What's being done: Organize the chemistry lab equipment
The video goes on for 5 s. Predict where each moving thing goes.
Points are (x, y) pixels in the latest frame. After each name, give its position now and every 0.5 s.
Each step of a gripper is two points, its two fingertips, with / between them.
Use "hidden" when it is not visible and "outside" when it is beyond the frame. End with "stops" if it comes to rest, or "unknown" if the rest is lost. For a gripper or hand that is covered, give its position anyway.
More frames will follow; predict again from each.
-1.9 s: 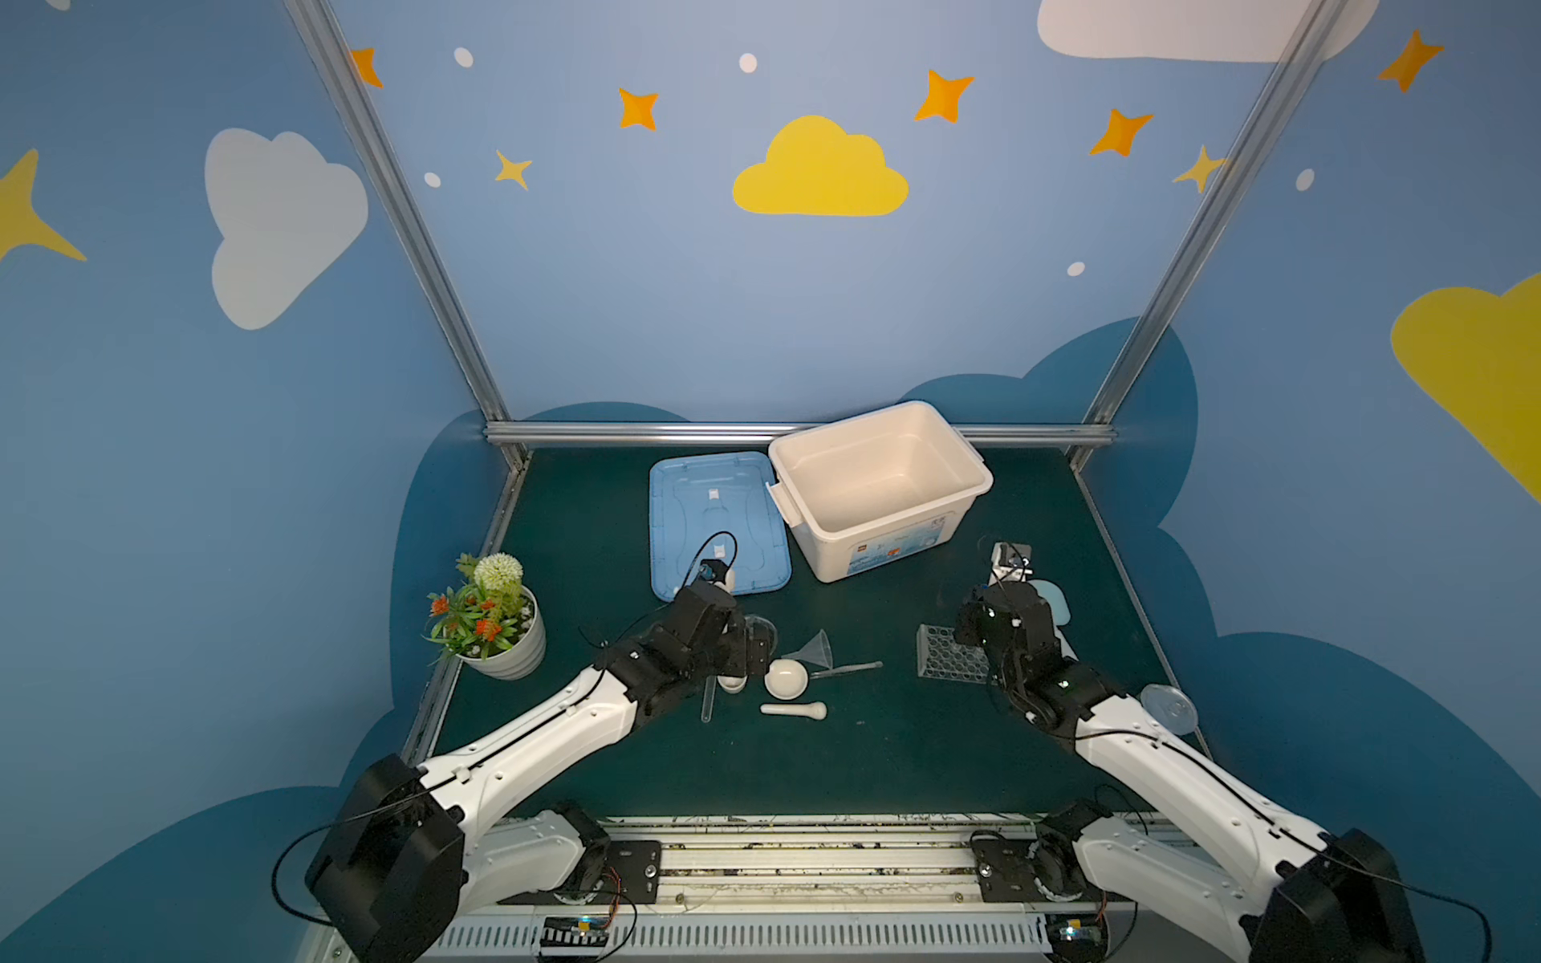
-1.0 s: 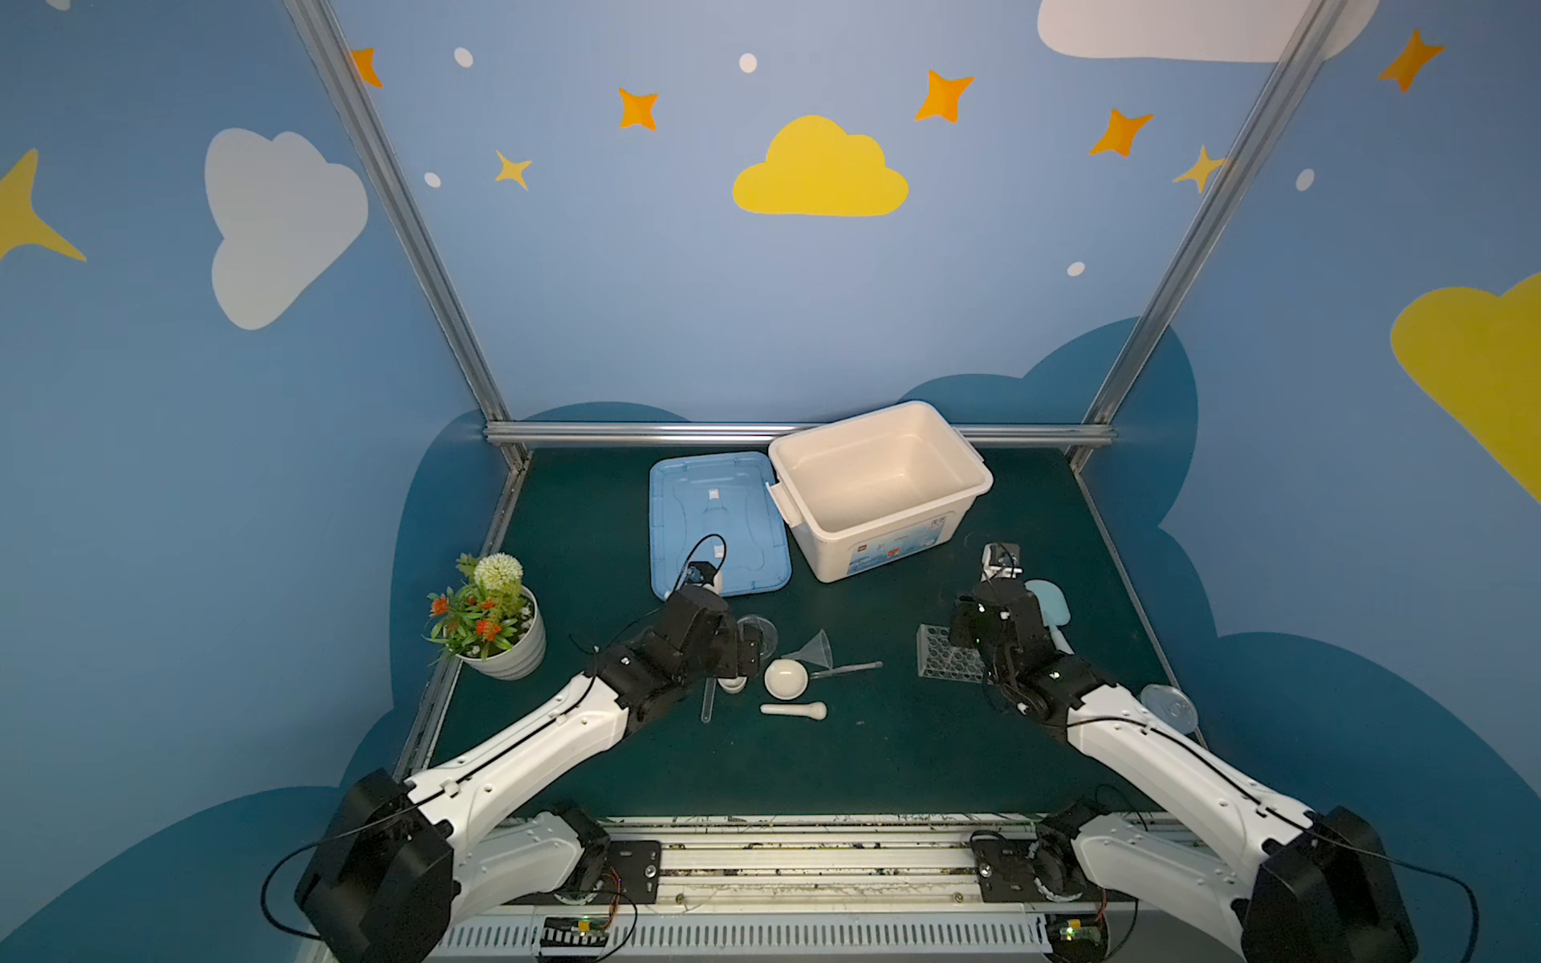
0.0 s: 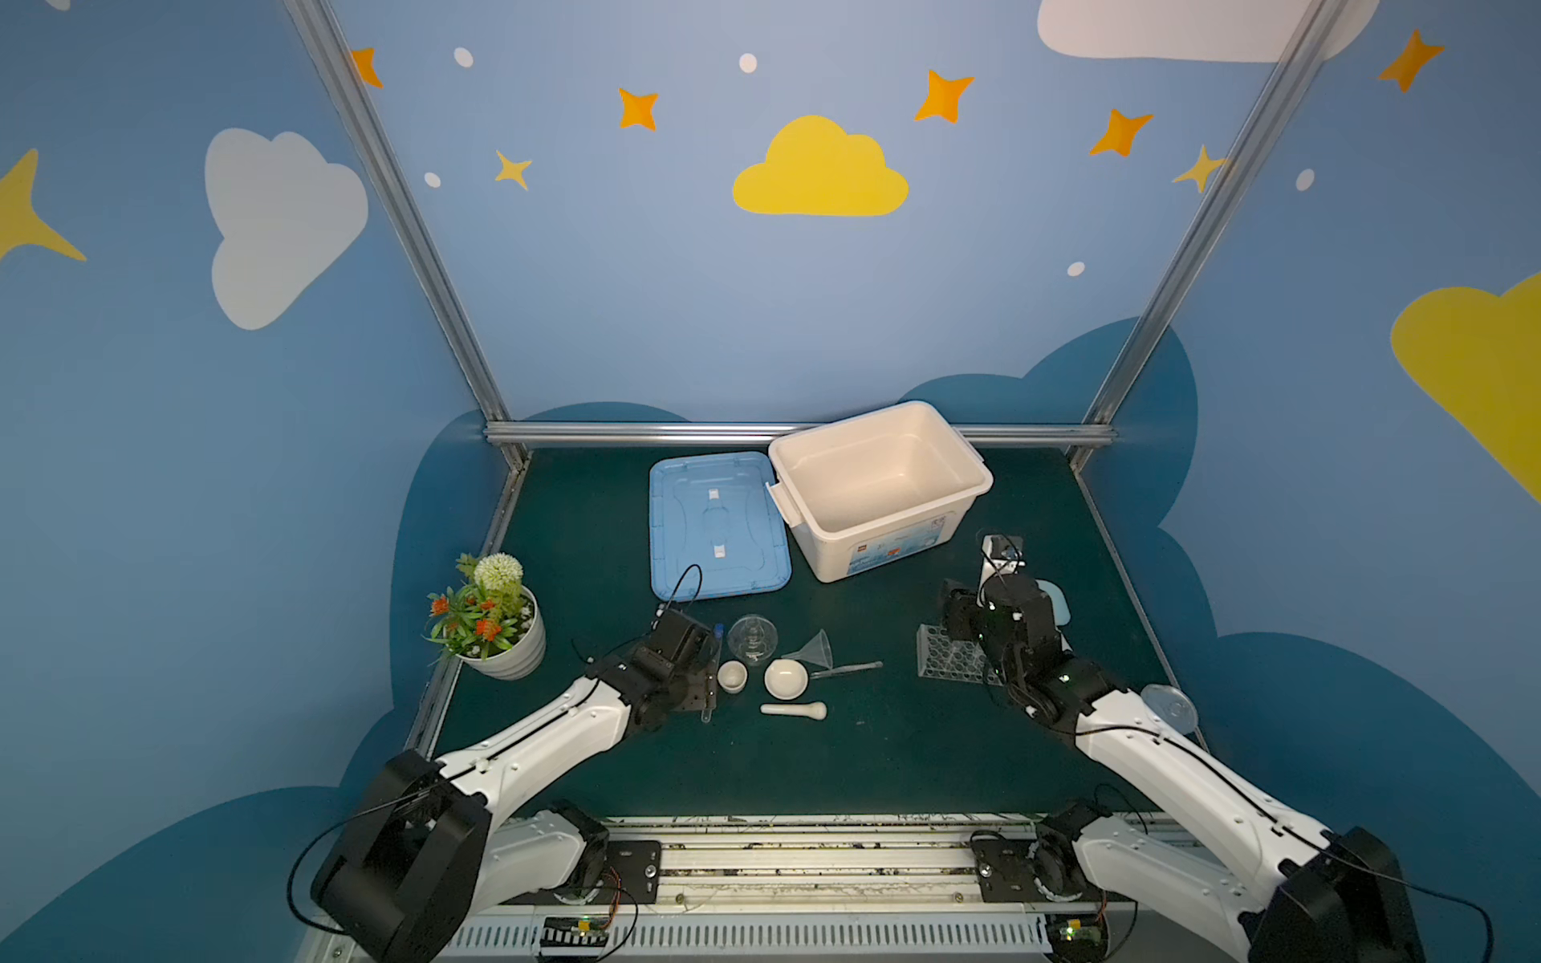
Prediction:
blue-capped test tube: (710, 674) (710, 674) (710, 674) (708, 674) (706, 672) (707, 672) (708, 656) (743, 633) (770, 629) (793, 630) (816, 631)
robot's left gripper: (661, 686)/(709, 683) (674, 684)/(715, 683) (679, 682)/(717, 681) (678, 680)/(709, 679) (691, 672)/(710, 672) (701, 670)/(707, 670) (702, 659)/(708, 659) (736, 628)/(743, 630) (795, 624)/(801, 626) (813, 624)/(819, 626) (816, 624)/(822, 626)
robot's right gripper: (947, 582)/(990, 586) (947, 582)/(989, 585) (947, 581)/(989, 584) (947, 581)/(989, 584) (948, 579)/(991, 582) (948, 579)/(991, 582) (939, 576)/(981, 578) (880, 552)/(913, 550) (842, 570)/(863, 575) (829, 573)/(841, 579) (829, 574)/(837, 579)

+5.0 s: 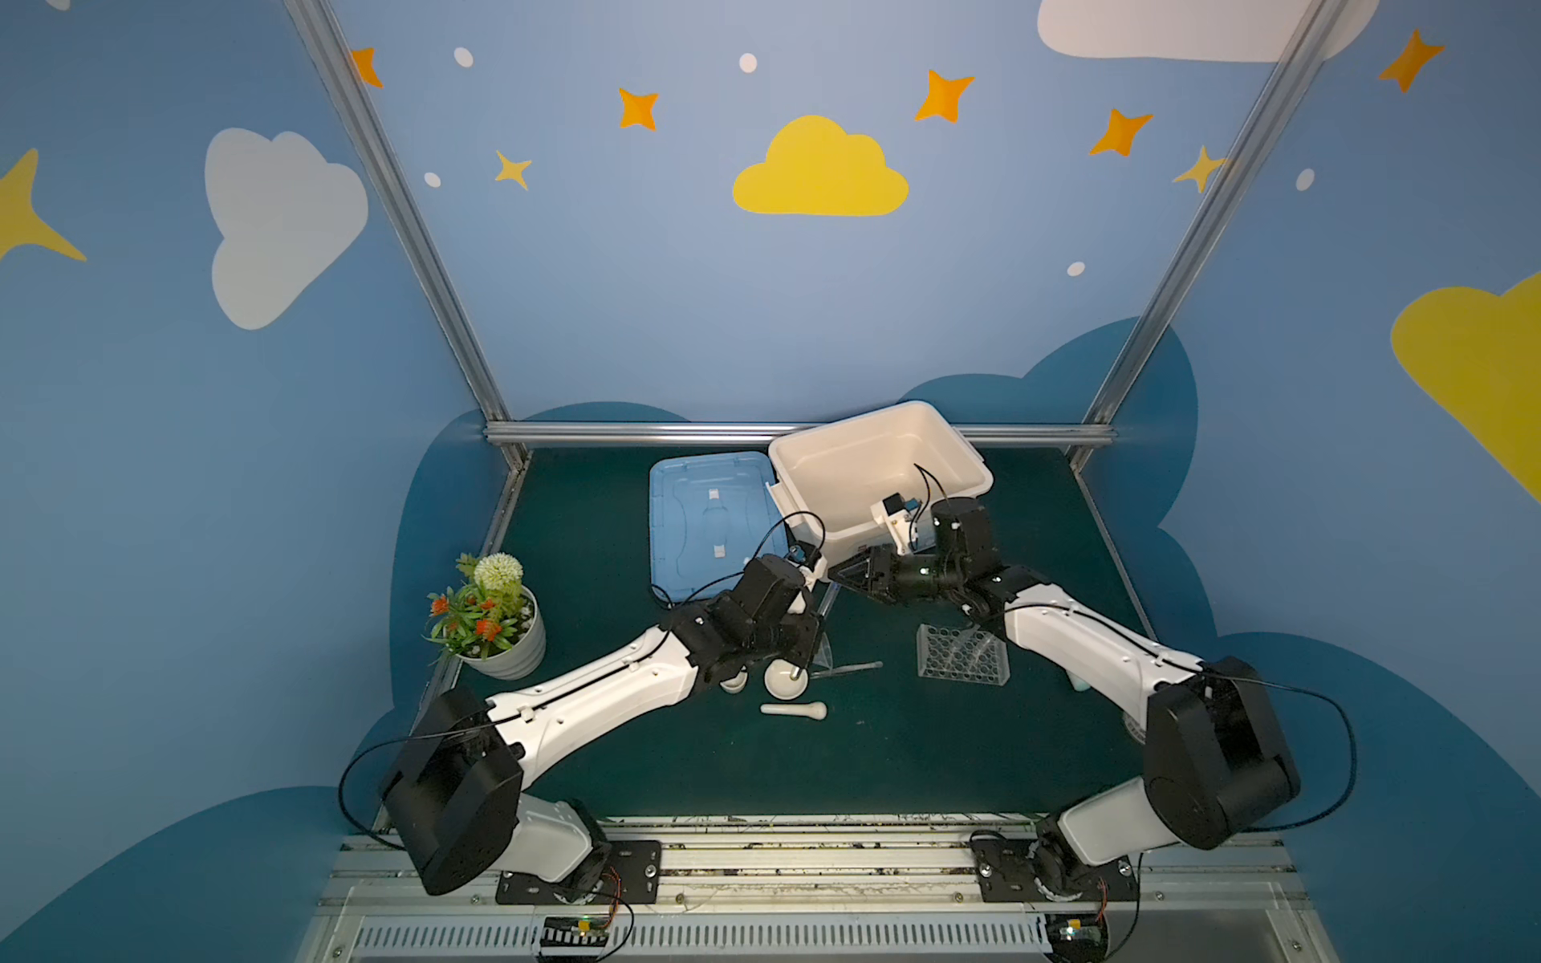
robot's left gripper: (816, 624)/(822, 626) (819, 620)/(825, 623) (818, 620)/(827, 624) (764, 608)/(821, 628) (735, 616)/(792, 629) stops
robot's right gripper: (829, 574)/(837, 579) (830, 576)/(836, 580) (833, 580)/(837, 581) (885, 571)/(890, 572) (944, 590)/(951, 590) (960, 582)/(968, 582) stops

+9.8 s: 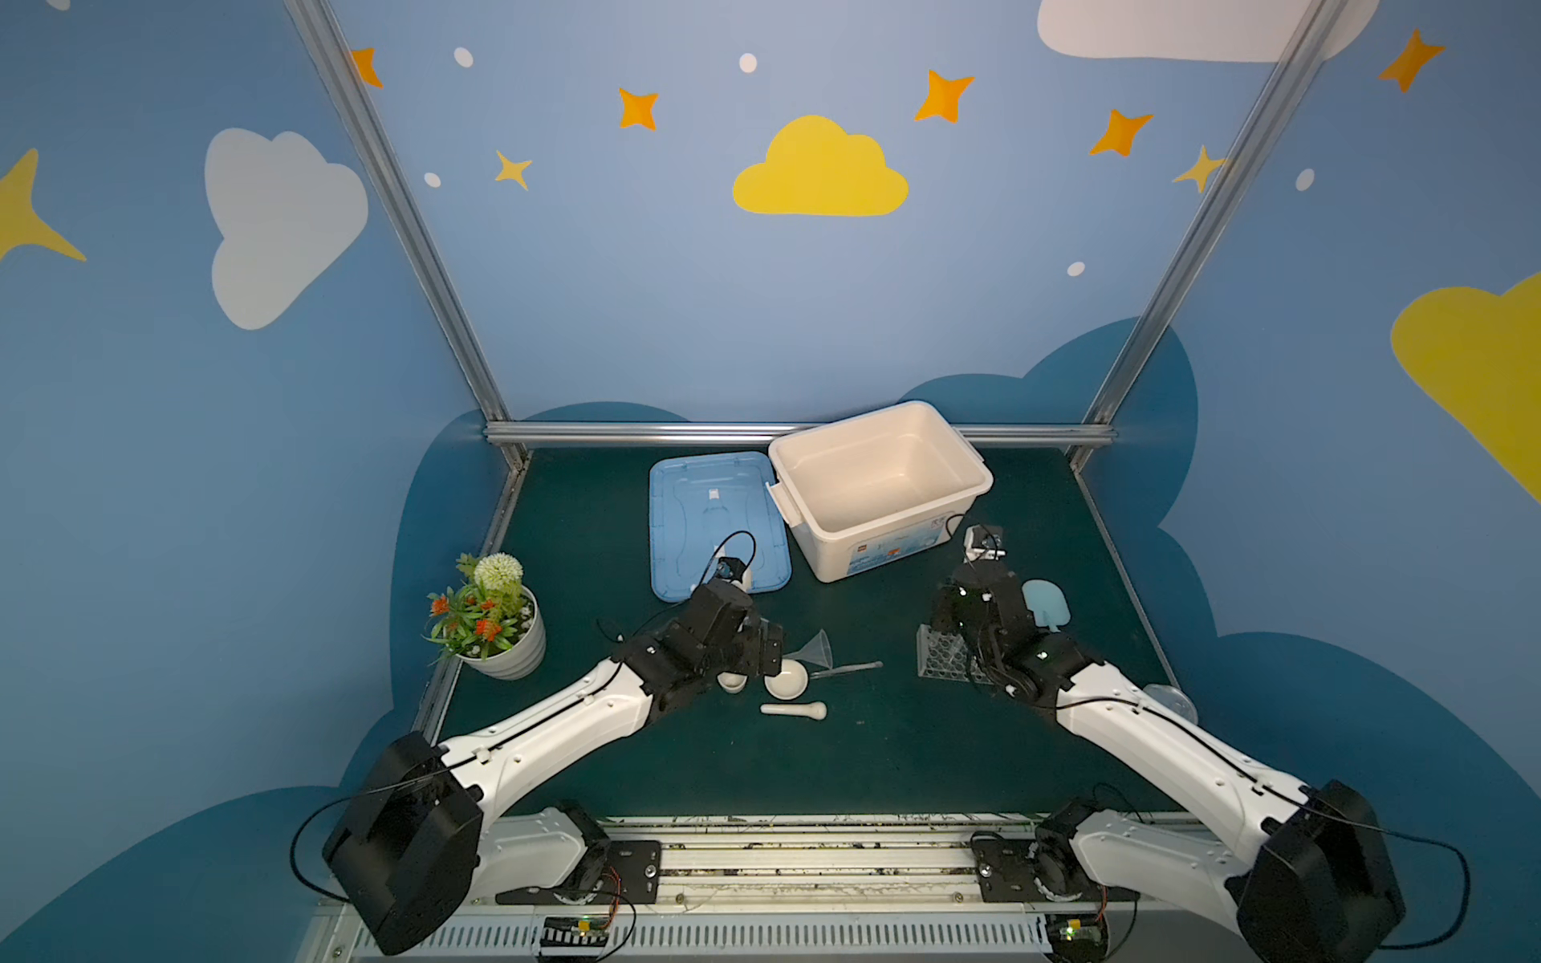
robot's right gripper: (949, 581)/(957, 582) (946, 579)/(954, 580) (945, 578)/(952, 578) (938, 583)/(961, 584) (929, 582)/(967, 584) (924, 576)/(969, 578) (931, 545)/(976, 550) (962, 504)/(1003, 516) (972, 483)/(1009, 497) (959, 473)/(992, 487) (957, 476)/(988, 492)

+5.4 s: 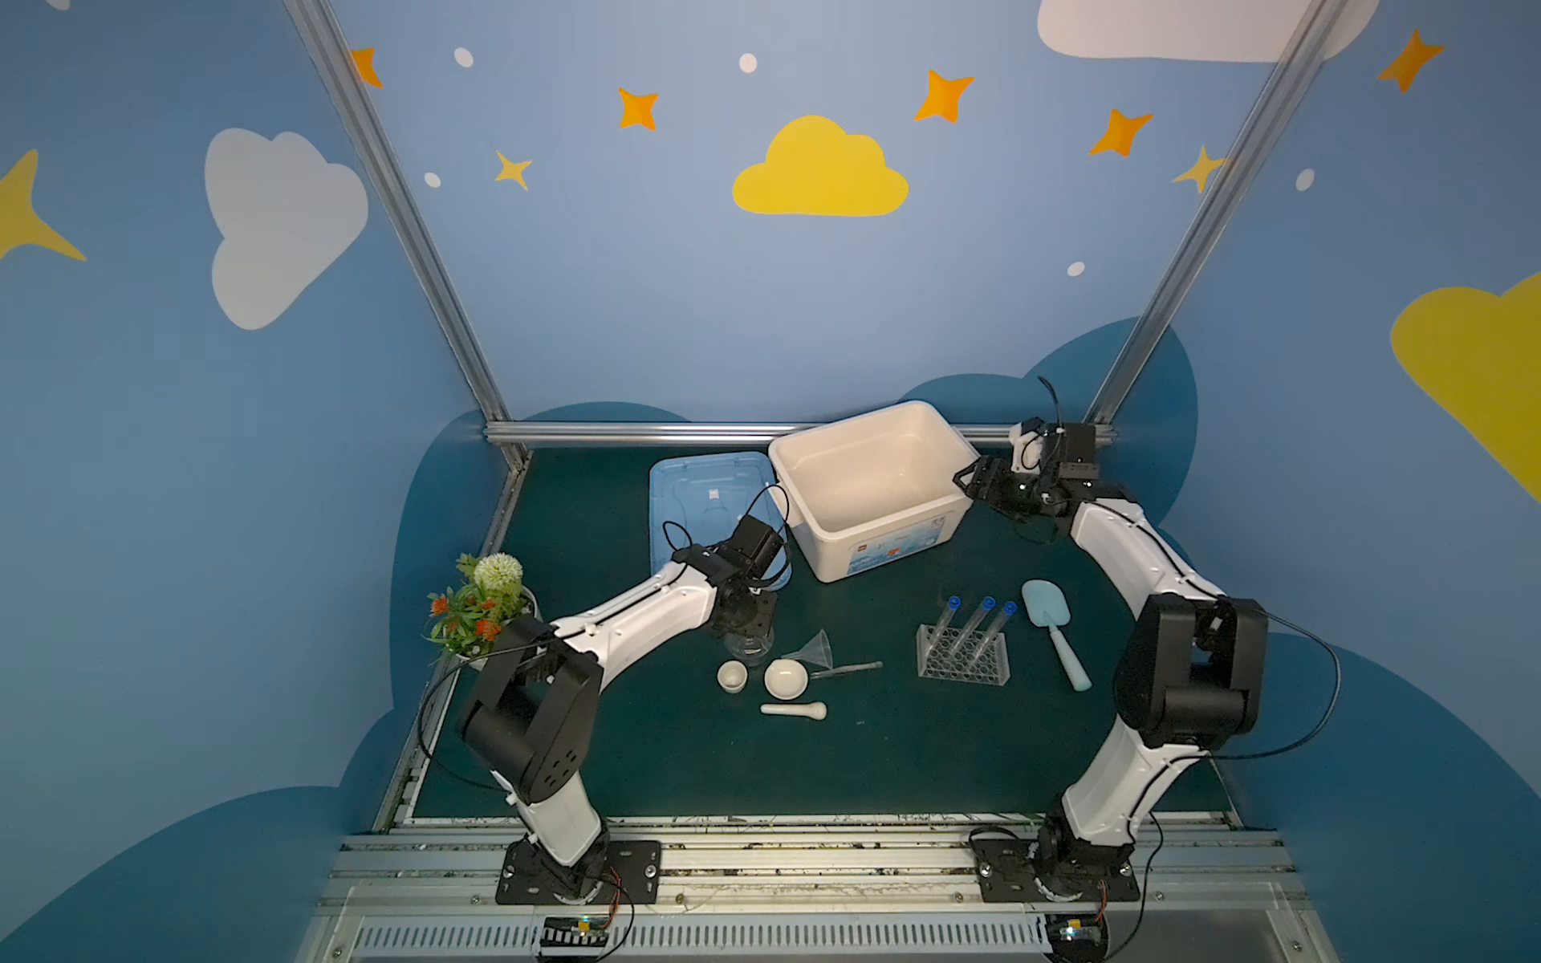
clear glass beaker: (749, 638) (749, 614) (744, 575) (751, 537) (778, 506) (811, 477) (826, 483) (825, 504) (823, 517) (820, 526) (816, 532)
white plastic bin: (879, 489) (879, 489) (879, 489) (879, 489) (881, 494) (884, 506) (884, 513) stops
robot's left gripper: (744, 620)/(755, 622) (744, 591)/(756, 594) (740, 555)/(752, 558) (746, 514)/(758, 517) (772, 481)/(784, 484) (807, 446)/(819, 450) (823, 466)/(833, 470) (827, 478)/(836, 484) (830, 491)/(838, 497) (828, 500)/(835, 507) (826, 515)/(832, 523)
robot's right gripper: (957, 478)/(987, 494) (968, 474)/(996, 491) (973, 473)/(990, 484) (980, 483)/(988, 487) (986, 489)/(993, 494) (987, 507)/(994, 512) (988, 515)/(995, 521) stops

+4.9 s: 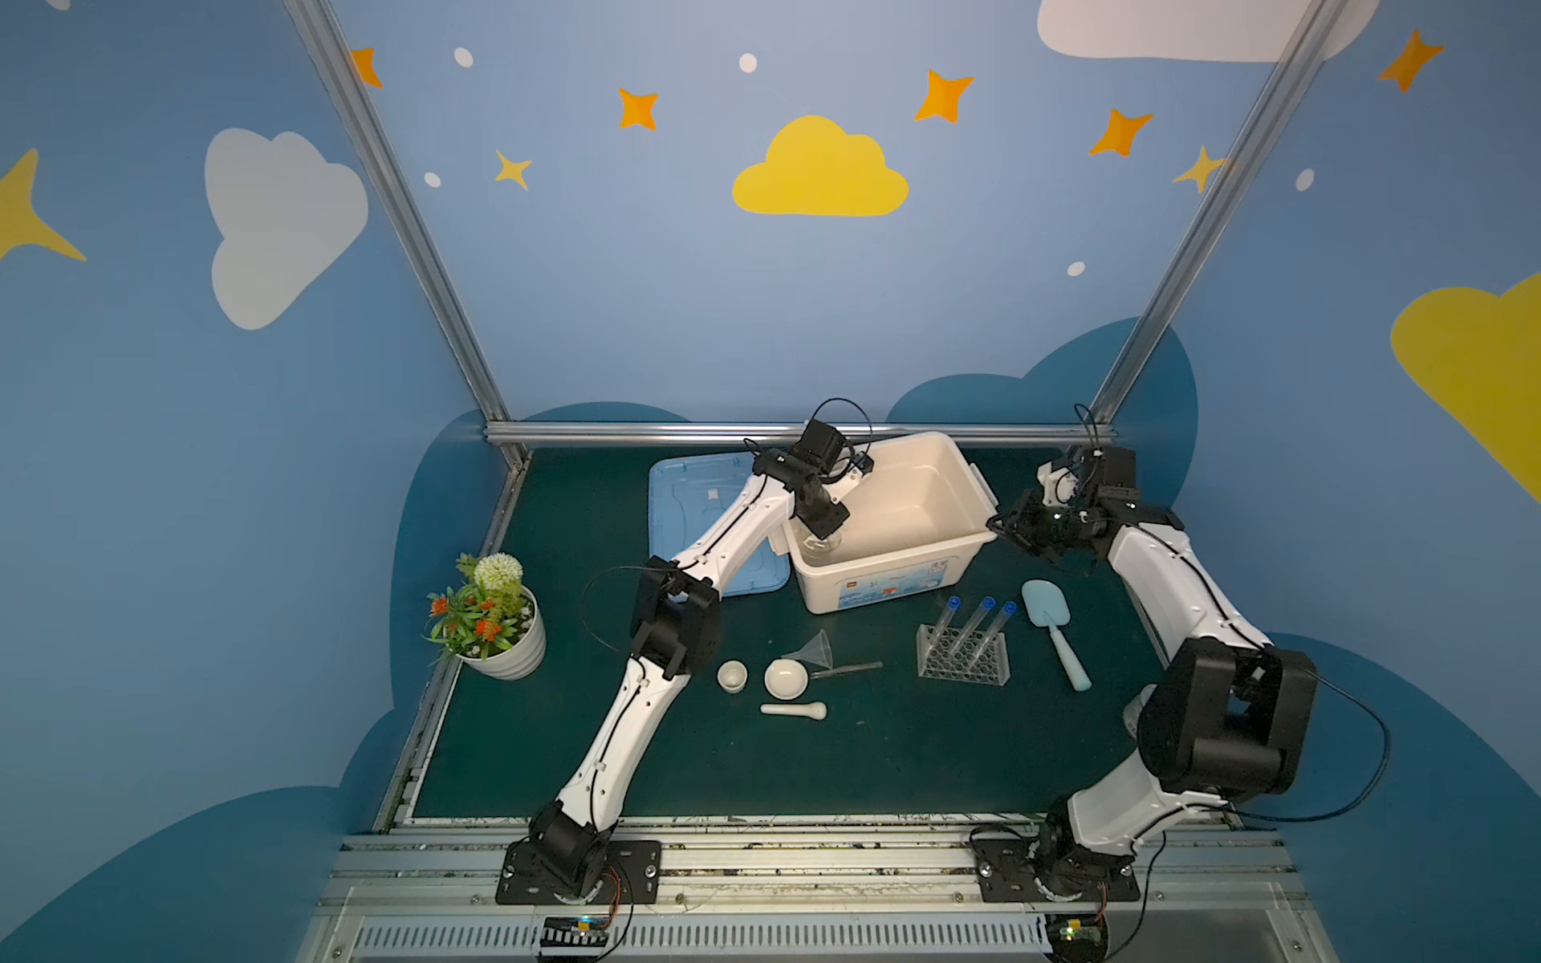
robot's left gripper: (826, 514)/(833, 521) (823, 511)/(835, 524) (819, 500)/(849, 532) (835, 466)/(874, 504) (799, 455)/(848, 493) (712, 563)/(771, 591) (695, 648)/(753, 664) (707, 670)/(757, 680) (718, 671)/(750, 677) stops
robot's right gripper: (988, 524)/(994, 528) (990, 524)/(995, 529) (989, 527)/(996, 535) (985, 514)/(1007, 534) (985, 514)/(1012, 536) (989, 518)/(1015, 541) stops

